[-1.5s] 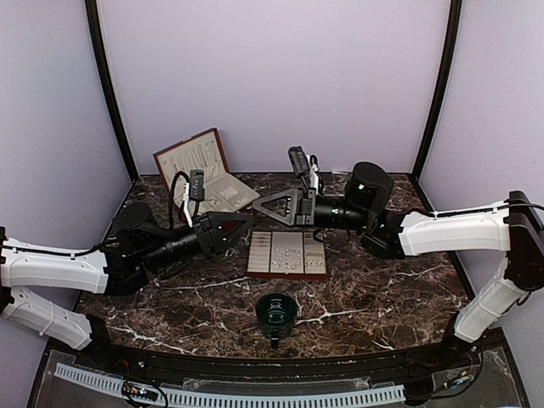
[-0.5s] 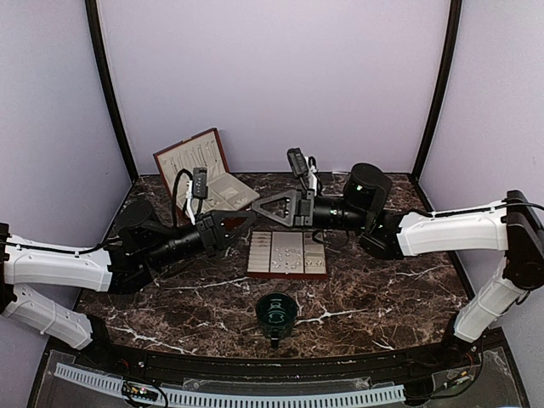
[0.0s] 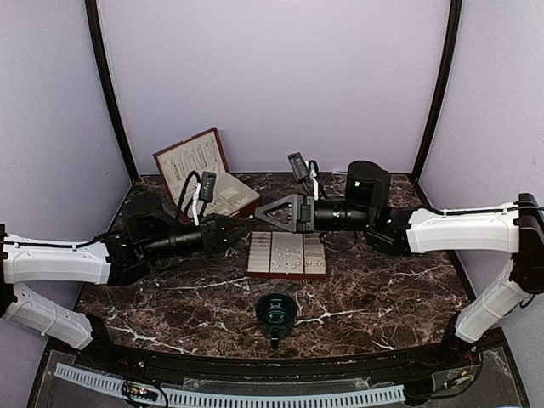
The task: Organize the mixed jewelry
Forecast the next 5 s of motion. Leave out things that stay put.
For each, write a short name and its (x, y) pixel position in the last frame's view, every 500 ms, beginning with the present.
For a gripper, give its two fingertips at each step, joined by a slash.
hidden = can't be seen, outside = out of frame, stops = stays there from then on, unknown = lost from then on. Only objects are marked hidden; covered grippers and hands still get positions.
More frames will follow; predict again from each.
robot's left gripper: (253, 224)/(253, 224) (265, 233)/(265, 233) (265, 250)/(265, 251) (266, 254)/(266, 254) (266, 254)/(266, 254) (266, 254)/(266, 255) (266, 251)/(265, 258) (243, 216)/(250, 227) (201, 200)/(219, 205) stops
robot's right gripper: (257, 213)/(261, 214) (272, 216)/(278, 215) (268, 233)/(272, 232) (266, 242)/(269, 241) (265, 245)/(267, 244) (266, 249)/(268, 248) (268, 246)/(268, 246) (291, 233)/(292, 233) (305, 238)/(306, 237) (296, 251)/(296, 251) (296, 252)/(296, 252)

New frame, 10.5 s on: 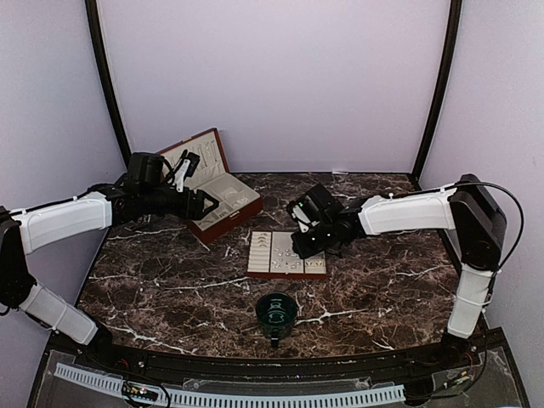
robot's left gripper: (200, 199)/(218, 204) (178, 208)/(198, 208) (135, 267)/(154, 259) (132, 279)/(140, 274) (134, 285)/(139, 282) (136, 287)/(139, 285) (139, 287)/(139, 287) (150, 271)/(150, 270) (196, 245)/(196, 244) (222, 229)/(222, 228) (222, 219)/(222, 219)
robot's right gripper: (295, 249)/(300, 247) (298, 218)/(306, 216) (307, 229)/(317, 227) (307, 227)/(317, 226) (306, 227)/(318, 226) (306, 227)/(318, 226) (307, 227)/(318, 226) (302, 221)/(313, 221) (267, 220)/(274, 219) (242, 232)/(246, 230) (232, 225)/(239, 222)

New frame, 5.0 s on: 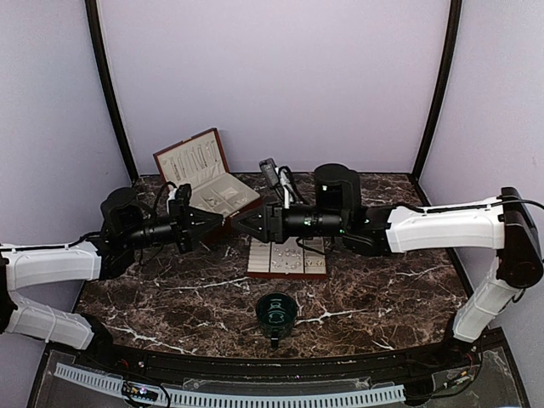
robot's left gripper: (223, 219)/(222, 219) (225, 220)/(225, 220) (226, 221)/(226, 220) (226, 221)/(226, 220) (225, 221)/(225, 220) (226, 222)/(226, 221) (227, 237)/(226, 223) (222, 240)/(226, 228) (246, 232)/(256, 227) (261, 243)/(269, 241) (264, 242)/(272, 239)
robot's right gripper: (232, 224)/(238, 221) (228, 230)/(234, 227) (224, 224)/(229, 220) (223, 225)/(227, 221) (224, 226)/(227, 223) (226, 226)/(227, 225) (239, 228)/(240, 227) (267, 226)/(268, 226) (278, 233)/(278, 233) (276, 234)/(276, 234) (273, 235)/(273, 234)

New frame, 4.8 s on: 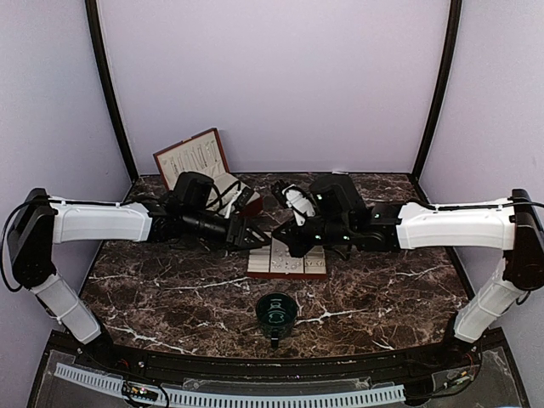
robot's left gripper: (262, 245)/(270, 242) (268, 242)/(271, 240) (273, 245)/(273, 245) (268, 243)/(269, 243) (265, 238)/(265, 238) (255, 242)/(255, 242) (243, 242)/(246, 244) (235, 252)/(246, 251) (234, 257)/(246, 253) (241, 260)/(253, 255) (246, 262)/(259, 256)
robot's right gripper: (274, 234)/(274, 234) (271, 233)/(271, 233) (274, 238)/(274, 238) (276, 227)/(288, 219) (281, 219)/(294, 212) (288, 211)/(301, 208) (301, 224)/(316, 224) (305, 246)/(317, 244) (289, 271)/(296, 268) (297, 256)/(309, 252) (315, 243)/(328, 241)

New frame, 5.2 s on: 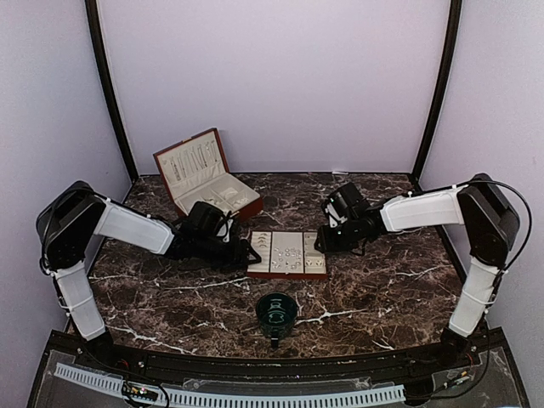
flat jewelry tray: (287, 254) (296, 254) (301, 254) stops
robot's left gripper: (246, 265)/(260, 260) (258, 272)/(270, 267) (264, 268)/(278, 265) (226, 240)/(243, 236) (191, 245)/(210, 238) (150, 274)/(167, 266) (145, 293)/(154, 289) (148, 294)/(151, 293) (149, 292)/(150, 292) (151, 276)/(151, 275) (162, 251)/(162, 251)
robot's right gripper: (316, 246)/(329, 245) (317, 240)/(329, 241) (320, 236)/(332, 237) (325, 228)/(342, 228) (310, 261)/(326, 255) (305, 267)/(323, 263) (306, 267)/(324, 263) (305, 266)/(324, 263) (311, 259)/(331, 257) (338, 249)/(351, 248) (338, 253)/(347, 252)

